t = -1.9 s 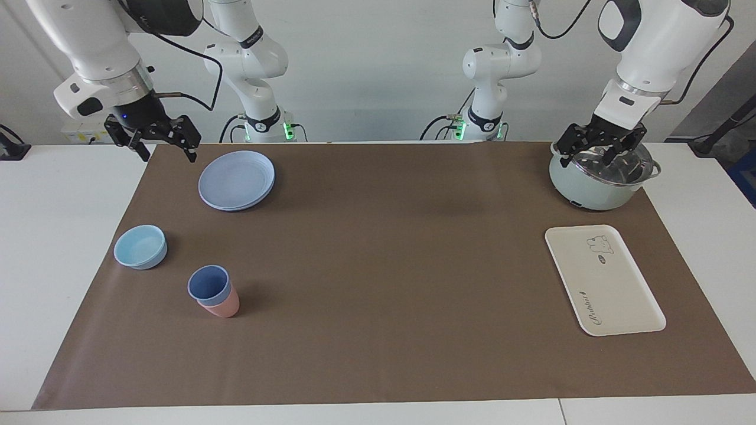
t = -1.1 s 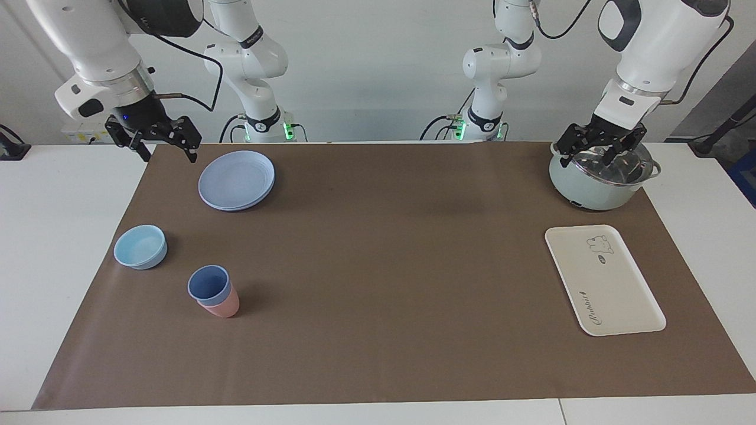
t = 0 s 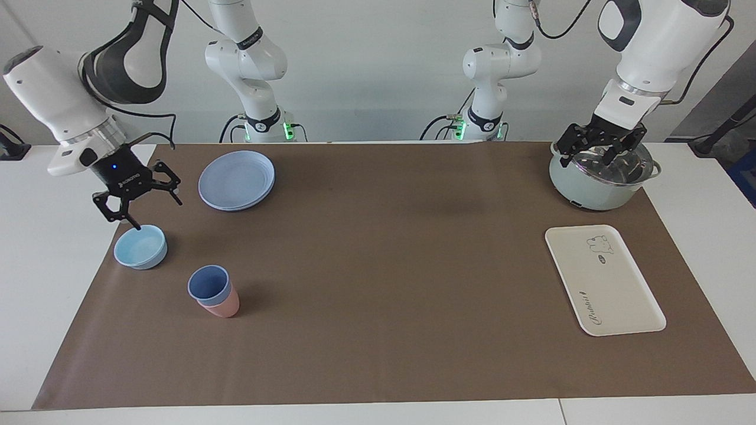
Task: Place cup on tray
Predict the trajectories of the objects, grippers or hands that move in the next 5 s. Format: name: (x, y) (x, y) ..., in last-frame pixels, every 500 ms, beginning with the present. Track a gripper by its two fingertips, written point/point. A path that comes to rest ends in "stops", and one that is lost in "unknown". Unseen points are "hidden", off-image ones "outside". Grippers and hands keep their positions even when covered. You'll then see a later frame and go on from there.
blue cup: (213, 289) (213, 289) (213, 289) (213, 289) (213, 289) (213, 289) (211, 290) (209, 291) (206, 288) (214, 265) (258, 227)
pink cup: (217, 296) (217, 296) (217, 296) (217, 296) (217, 296) (217, 296) (217, 297) (216, 298) (212, 295) (217, 273) (253, 234)
robot's left gripper: (565, 164)/(604, 162) (565, 164)/(604, 162) (565, 164)/(604, 162) (565, 164)/(604, 162) (564, 164)/(604, 162) (565, 164)/(604, 162) (567, 165)/(606, 163) (566, 165)/(604, 164) (558, 167)/(589, 168) (512, 202)/(537, 199) (411, 237)/(431, 231)
robot's right gripper: (141, 231)/(179, 208) (162, 271)/(194, 245) (182, 291)/(211, 263) (189, 300)/(217, 272) (197, 304)/(225, 276) (201, 306)/(230, 278) (205, 309)/(234, 281) (205, 310)/(231, 285) (201, 312)/(228, 287) (203, 283)/(232, 256) (251, 243)/(277, 217)

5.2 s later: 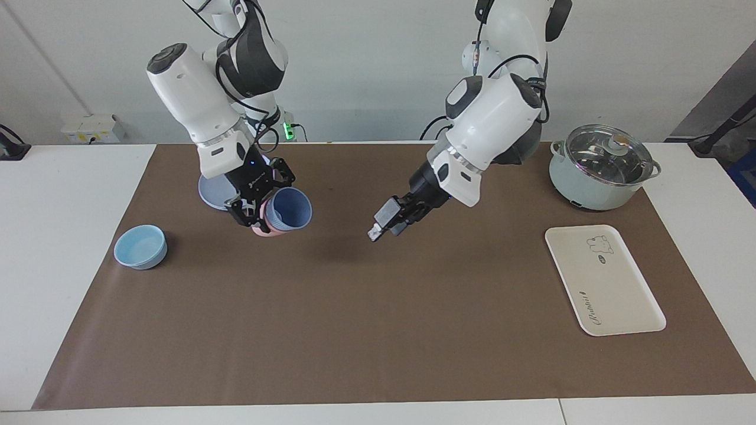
blue cup: (286, 210) (296, 208) (295, 207) (299, 207) (346, 219) (477, 263) (618, 264) (643, 264) (625, 272) stops
pink cup: (275, 216) (280, 215) (279, 215) (280, 216) (276, 216) (263, 221) (236, 261) (226, 280) stops
robot's left gripper: (373, 237)/(393, 232) (321, 214)/(341, 213) (301, 203)/(315, 204) (310, 208)/(312, 208) (361, 225)/(363, 224) (537, 270)/(538, 269) (674, 259)/(675, 259) (648, 262)/(649, 261) (640, 266)/(654, 260) (626, 235)/(661, 228) (576, 200)/(616, 196)
robot's right gripper: (267, 232)/(291, 207) (277, 228)/(298, 204) (277, 228)/(298, 204) (277, 228)/(298, 204) (279, 230)/(300, 206) (246, 238)/(274, 214) (221, 284)/(250, 258) (222, 300)/(248, 274) (218, 298)/(242, 272) (222, 296)/(245, 271) (213, 295)/(240, 266)

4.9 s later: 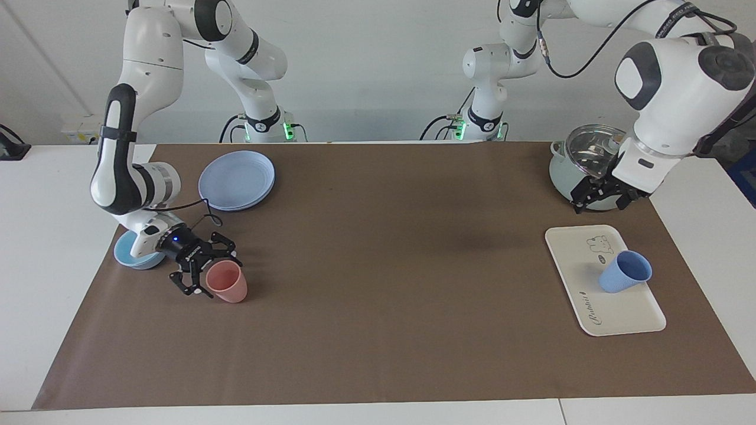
robot's left gripper: (578, 209)/(618, 205) (562, 157)/(603, 154) (555, 157)/(595, 154) stops
robot's right gripper: (214, 296)/(241, 267) (208, 290)/(236, 260) (187, 257)/(217, 224) (202, 231)/(238, 207) (191, 202)/(234, 193) (167, 152)/(212, 150) (161, 147)/(205, 145) stops

